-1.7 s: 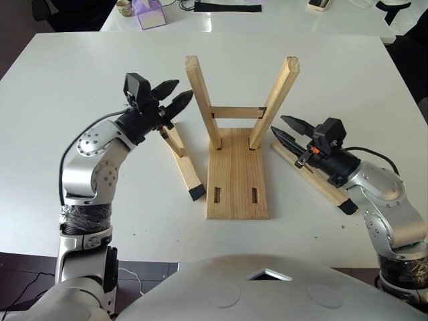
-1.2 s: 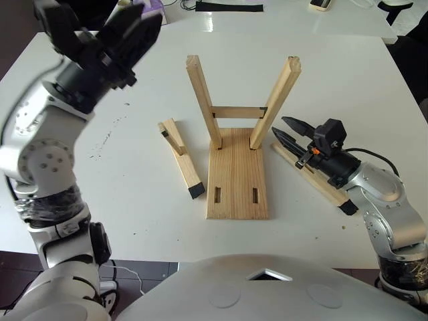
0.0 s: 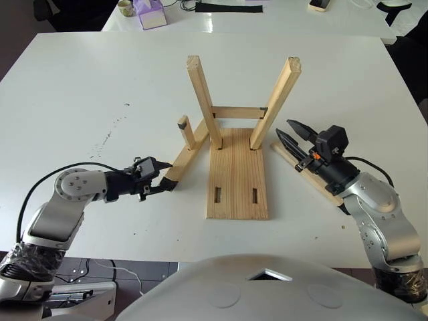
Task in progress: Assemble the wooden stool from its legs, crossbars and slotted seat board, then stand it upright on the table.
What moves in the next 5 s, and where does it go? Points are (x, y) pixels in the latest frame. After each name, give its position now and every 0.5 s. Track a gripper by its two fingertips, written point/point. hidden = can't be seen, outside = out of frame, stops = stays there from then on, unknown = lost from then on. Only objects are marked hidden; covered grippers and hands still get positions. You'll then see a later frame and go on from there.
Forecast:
wooden leg with crossbar: (187, 150) (184, 148) (182, 147) (158, 108) (164, 18) (284, 51) (284, 62) (291, 75) (292, 152) (283, 174) (278, 179)
left gripper: (173, 165)/(170, 189) (169, 145)/(180, 161) (171, 152)/(186, 163) (152, 130)/(169, 134) (147, 44)/(169, 53) (230, 95)/(247, 135) (227, 112)/(242, 146) (236, 112)/(241, 141) (191, 126)/(202, 149) (183, 126)/(194, 148) (185, 123)/(196, 144)
right gripper: (287, 120)/(276, 128) (289, 121)/(277, 130) (288, 123)/(277, 131) (288, 119)/(276, 128) (304, 87)/(295, 102) (281, 90)/(283, 125) (261, 65)/(265, 108) (259, 86)/(255, 121) (274, 151)/(274, 177) (270, 169)/(271, 193) (266, 173)/(266, 198)

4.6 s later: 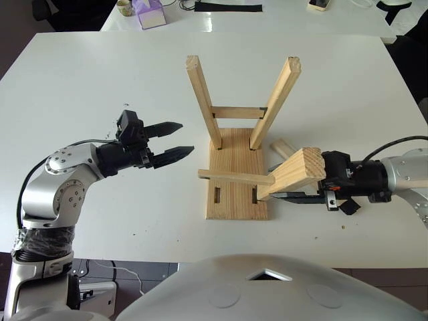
slotted wooden stool seat with two legs: (239, 146) (239, 146) (245, 149) (239, 134) (240, 121) stops
wooden leg with crossbar: (281, 175) (277, 181) (292, 185) (279, 169) (275, 150) stops
slotted wooden leg: (316, 177) (316, 177) (316, 177) (316, 177) (316, 177) (316, 177) (316, 176) (336, 124) (324, 46) (262, 44) (247, 46)
left gripper: (183, 125)/(195, 147) (185, 122)/(197, 144) (184, 121)/(196, 142) (184, 118)/(197, 138) (171, 112)/(187, 129) (156, 107)/(176, 122) (163, 100)/(185, 115) (166, 57)/(192, 65) (220, 7)/(243, 33) (288, 24)/(297, 80) (286, 36)/(294, 75)
right gripper: (268, 170)/(269, 195) (265, 174)/(265, 199) (275, 179)/(278, 204) (273, 165)/(274, 187) (310, 160)/(301, 178) (345, 174)/(328, 189) (329, 177)/(314, 190) (350, 139)/(333, 153) (351, 76)/(334, 104) (310, 72)/(297, 112) (308, 82)/(295, 122)

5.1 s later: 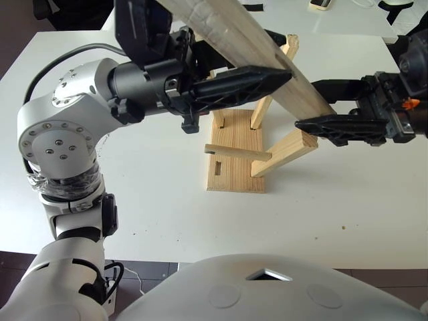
slotted wooden stool seat with two legs: (240, 121) (240, 121) (240, 121) (240, 121) (244, 115) (249, 114) (253, 116) (256, 115) (249, 113) stops
wooden leg with crossbar: (275, 150) (275, 150) (275, 150) (275, 150) (281, 141) (290, 138) (299, 137) (304, 132) (293, 129) (291, 130) (288, 131)
slotted wooden leg: (244, 47) (263, 46) (144, 111) (170, 141) (183, 139) (198, 136) (214, 134) (224, 133) (217, 131) (214, 136) (210, 136)
left gripper: (286, 38)/(293, 74) (229, 31)/(239, 36) (165, 107)/(171, 128) (188, 134)/(191, 156) (200, 133)/(202, 153) (214, 131)/(215, 151) (228, 130)/(229, 151) (237, 127)/(238, 147) (228, 125)/(231, 144) (225, 130)/(229, 149) (222, 131)/(225, 150)
right gripper: (308, 84)/(295, 124) (315, 96)/(314, 124) (353, 154)/(344, 171) (336, 158)/(330, 176) (327, 160)/(320, 178) (316, 163)/(310, 181) (304, 165)/(299, 185) (321, 165)/(315, 183) (334, 163)/(326, 178) (331, 160)/(322, 175) (330, 160)/(321, 175)

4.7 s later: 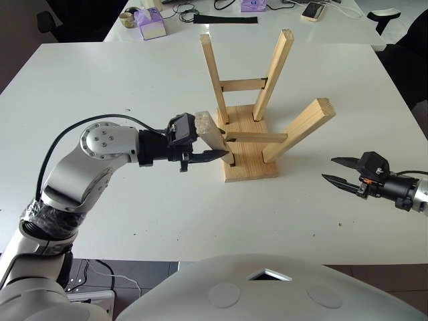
wooden leg with crossbar: (291, 130) (286, 132) (283, 133) (289, 133) (292, 132) (294, 130) (288, 126) (290, 126) (293, 126) (295, 125) (296, 123)
slotted wooden leg: (214, 138) (208, 134) (202, 132) (202, 132) (201, 131) (207, 132) (213, 126) (218, 128) (222, 130) (225, 131) (227, 130)
left gripper: (225, 132)/(229, 152) (220, 130)/(223, 149) (215, 128)/(217, 147) (214, 128)/(217, 146) (214, 126)/(217, 145) (219, 128)/(223, 146) (225, 122)/(228, 140) (228, 124)/(231, 142) (231, 126)/(235, 144) (234, 127)/(237, 145) (235, 127)/(239, 144)
right gripper: (330, 159)/(321, 175) (330, 160)/(320, 175) (329, 159)/(319, 175) (328, 155)/(318, 171) (328, 155)/(318, 171) (328, 155)/(318, 171) (324, 158)/(314, 173) (294, 140)/(284, 153) (263, 121)/(254, 133) (272, 111)/(260, 121) (338, 111)/(322, 120)

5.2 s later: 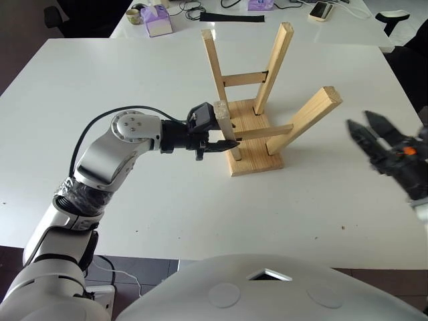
slotted wooden stool seat with two legs: (249, 108) (245, 107) (244, 106) (248, 109) (250, 111) (251, 112) (246, 116) (222, 130) (218, 134) (222, 139) (227, 146)
wooden leg with crossbar: (296, 122) (290, 120) (289, 120) (295, 122) (299, 125) (302, 128) (303, 127) (298, 112) (298, 110) (296, 111) (291, 115)
slotted wooden leg: (227, 130) (223, 128) (223, 128) (229, 132) (232, 136) (233, 140) (241, 145) (278, 158) (286, 161) (296, 163) (305, 157)
left gripper: (236, 126)/(240, 143) (231, 125)/(235, 141) (231, 125)/(235, 142) (236, 128)/(241, 145) (237, 131)/(242, 149) (231, 129)/(236, 151) (232, 132)/(236, 156) (258, 152)/(262, 177) (192, 142)/(198, 158) (180, 149)/(188, 164) (185, 160)/(193, 175)
right gripper: (364, 111)/(347, 120) (345, 85)/(319, 92) (338, 70)/(307, 75) (343, 71)/(311, 78) (329, 93)/(303, 105) (307, 146)/(291, 164) (290, 183)/(282, 206) (297, 158)/(284, 177) (306, 170)/(294, 184) (305, 175)/(295, 190) (304, 174)/(295, 191)

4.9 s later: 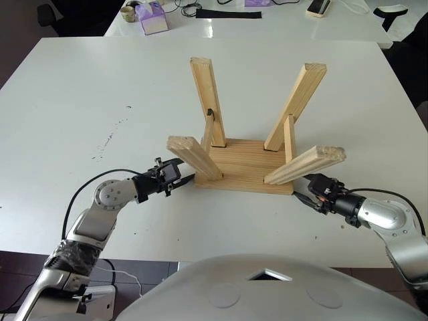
slotted wooden stool seat with two legs: (227, 145) (226, 147) (230, 157) (234, 161) (235, 159) (236, 157) (244, 154) (257, 122) (258, 109) (255, 103) (267, 106)
wooden leg with crossbar: (294, 113) (280, 124) (272, 141) (272, 148) (274, 148) (276, 148) (278, 150) (293, 118) (296, 112) (294, 115) (298, 114)
slotted wooden leg: (306, 165) (298, 125) (289, 115) (287, 119) (290, 119) (292, 118) (296, 111) (295, 129) (295, 145) (296, 159) (306, 152)
left gripper: (187, 160)/(195, 175) (177, 160)/(183, 176) (176, 165)/(181, 183) (178, 167)/(183, 184) (179, 163)/(184, 179) (183, 162)/(188, 178) (187, 166)/(191, 183) (177, 147)/(183, 167) (175, 119)/(185, 141) (175, 91)/(190, 112) (167, 134)/(175, 150)
right gripper: (301, 176)/(292, 192) (314, 168)/(305, 188) (318, 173)/(309, 193) (315, 177)/(306, 196) (311, 174)/(301, 193) (307, 173)/(296, 193) (311, 176)/(300, 195) (345, 144)/(331, 167) (339, 134)/(320, 157) (321, 132)/(296, 153) (330, 154)/(318, 173)

